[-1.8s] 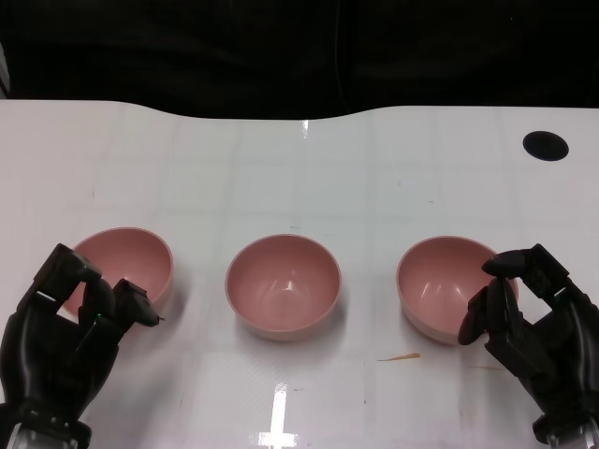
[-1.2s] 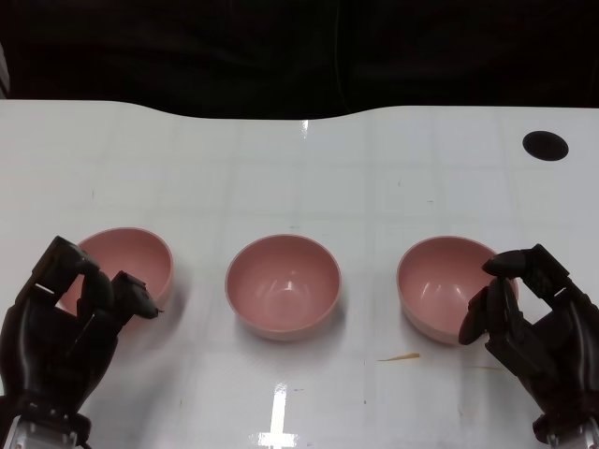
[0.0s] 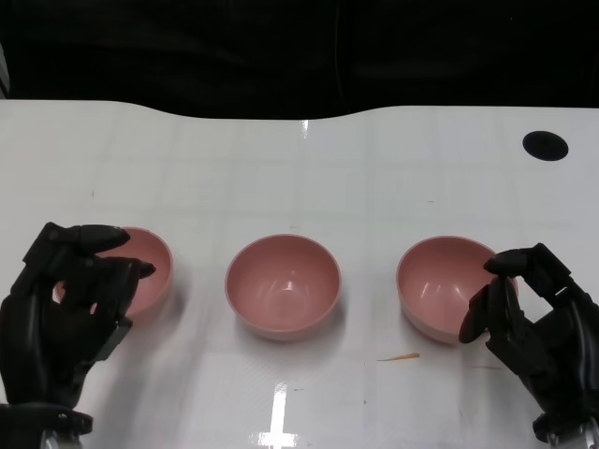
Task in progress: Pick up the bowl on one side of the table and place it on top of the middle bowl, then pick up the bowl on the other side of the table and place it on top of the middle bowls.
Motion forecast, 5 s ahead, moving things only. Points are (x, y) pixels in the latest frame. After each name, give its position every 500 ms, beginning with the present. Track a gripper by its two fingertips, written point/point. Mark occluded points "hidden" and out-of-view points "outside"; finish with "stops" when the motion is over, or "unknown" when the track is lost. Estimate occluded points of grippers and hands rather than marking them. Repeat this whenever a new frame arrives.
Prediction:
pink bowl: (116, 278) (116, 278) (116, 278) (116, 278) (116, 278) (116, 278) (116, 278) (114, 278) (111, 279) (104, 277) (98, 275)
left gripper: (153, 268)/(129, 236) (150, 280)/(141, 238) (148, 291)/(153, 241) (143, 309)/(154, 252) (134, 334)/(140, 276) (134, 350)/(136, 288) (139, 343)/(143, 283) (139, 335)/(144, 285) (138, 327)/(146, 287) (135, 323)/(143, 288) (132, 319)/(139, 287)
right gripper: (501, 278)/(484, 267) (505, 275)/(489, 263) (509, 272)/(494, 260) (509, 269)/(495, 258) (507, 267)/(493, 255) (509, 264)/(493, 252) (499, 267)/(483, 255) (495, 267)/(480, 256) (492, 267)/(476, 257) (489, 269)/(473, 259) (486, 270)/(471, 260)

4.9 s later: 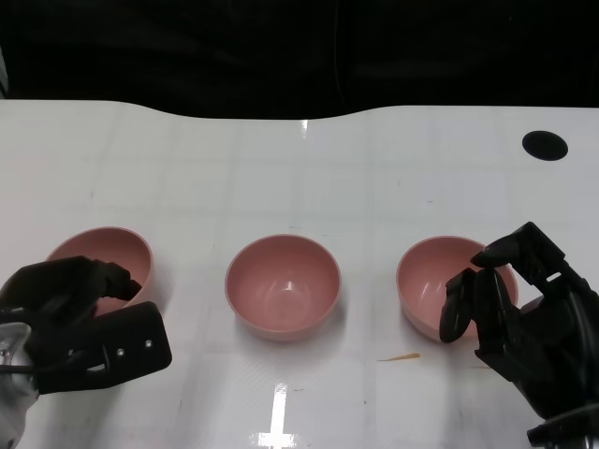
pink bowl: (97, 276) (99, 269) (107, 265) (122, 241) (159, 214) (203, 193) (238, 205) (249, 233) (264, 237) (280, 241) (282, 245)
left gripper: (133, 321)/(140, 288) (129, 310)/(132, 283) (130, 305)/(139, 276) (139, 287)/(150, 253) (155, 264)/(175, 224) (178, 246)/(207, 201) (217, 261)/(242, 217) (229, 283)/(249, 249) (243, 288)/(268, 254) (258, 293)/(287, 258) (261, 297)/(292, 263)

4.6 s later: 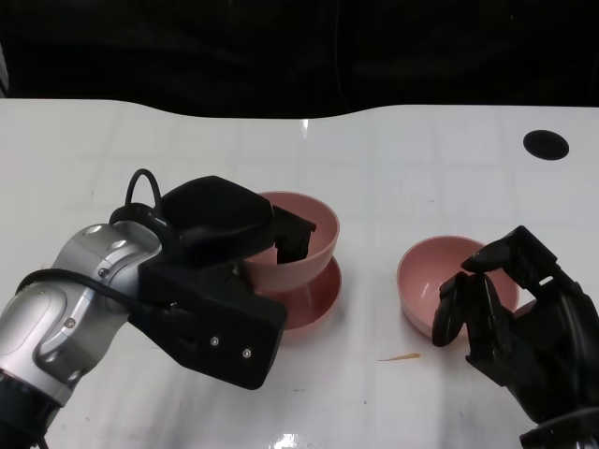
pink bowl: (283, 241) (282, 245) (281, 249) (280, 254) (281, 255) (285, 271) stops
left gripper: (261, 294)/(291, 259) (261, 298)/(292, 263) (262, 303)/(292, 268) (262, 308)/(293, 272) (264, 308)/(293, 278) (279, 324)/(313, 277) (297, 328)/(332, 252) (292, 272)/(314, 204) (222, 255)/(227, 224) (153, 257)/(143, 259) (160, 271)/(148, 274)
right gripper: (477, 275)/(461, 266) (477, 276)/(461, 266) (476, 276)/(460, 267) (475, 277)/(460, 268) (471, 279)/(455, 269) (470, 280)/(455, 269) (471, 280)/(455, 269) (472, 280)/(458, 271) (471, 283)/(455, 273) (462, 293)/(442, 270) (438, 333)/(435, 237)

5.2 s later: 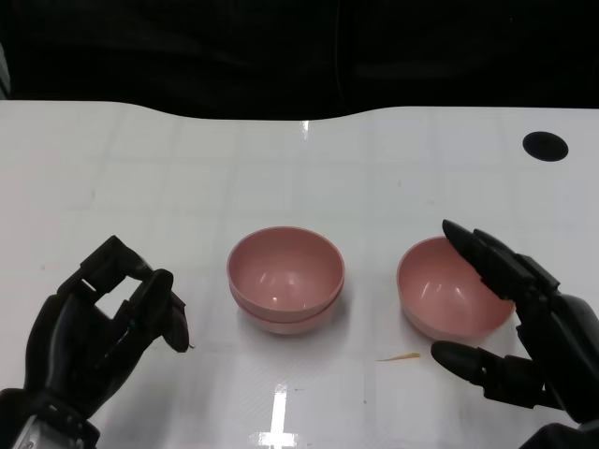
right gripper: (431, 349)/(444, 221) (423, 345)/(418, 223) (424, 353)/(414, 237) (425, 355)/(409, 252) (422, 355)/(404, 259) (420, 359)/(401, 266) (421, 360)/(404, 268) (424, 360)/(408, 270) (427, 359)/(413, 272) (431, 366)/(417, 283) (423, 375)/(410, 297)

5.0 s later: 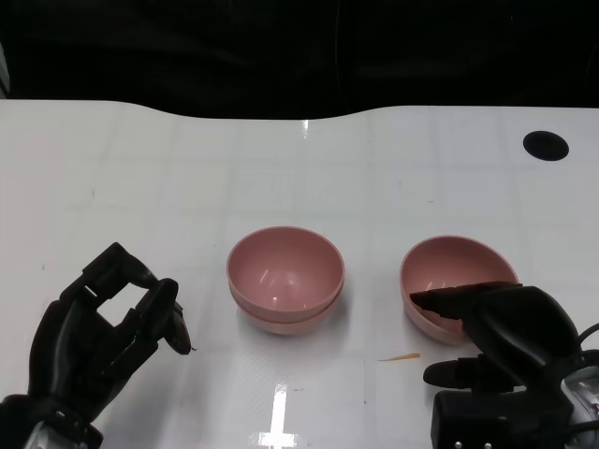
pink bowl: (459, 289) (455, 286) (453, 283) (451, 280) (433, 260) (384, 240) (335, 220) (294, 218) (290, 245) (286, 261) (283, 250)
left gripper: (172, 282)/(158, 285) (174, 284)/(158, 288) (175, 285)/(158, 288) (176, 285)/(159, 289) (177, 285)/(160, 289) (179, 284)/(162, 287) (182, 282)/(164, 286) (188, 283)/(169, 286) stops
right gripper: (423, 375)/(410, 297) (415, 373)/(410, 299) (414, 360)/(416, 295) (418, 336)/(427, 289) (407, 314)/(415, 273) (373, 301)/(373, 258) (339, 287)/(332, 243) (311, 288)/(298, 246) (308, 313)/(293, 272) (306, 323)/(288, 284) (302, 308)/(283, 273)

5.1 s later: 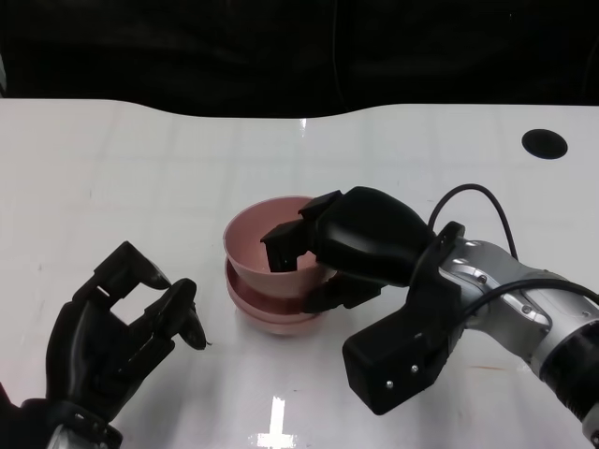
pink bowl: (283, 247) (285, 247) (285, 249) (285, 248) (285, 267) (286, 266) stops
right gripper: (301, 305)/(283, 270) (299, 301)/(283, 267) (299, 307)/(283, 273) (298, 305)/(282, 270) (301, 318)/(257, 270) (304, 321)/(255, 258) (316, 340)/(263, 261) (317, 336)/(265, 256) (325, 317)/(274, 225) (368, 307)/(336, 204) (420, 283)/(414, 201)

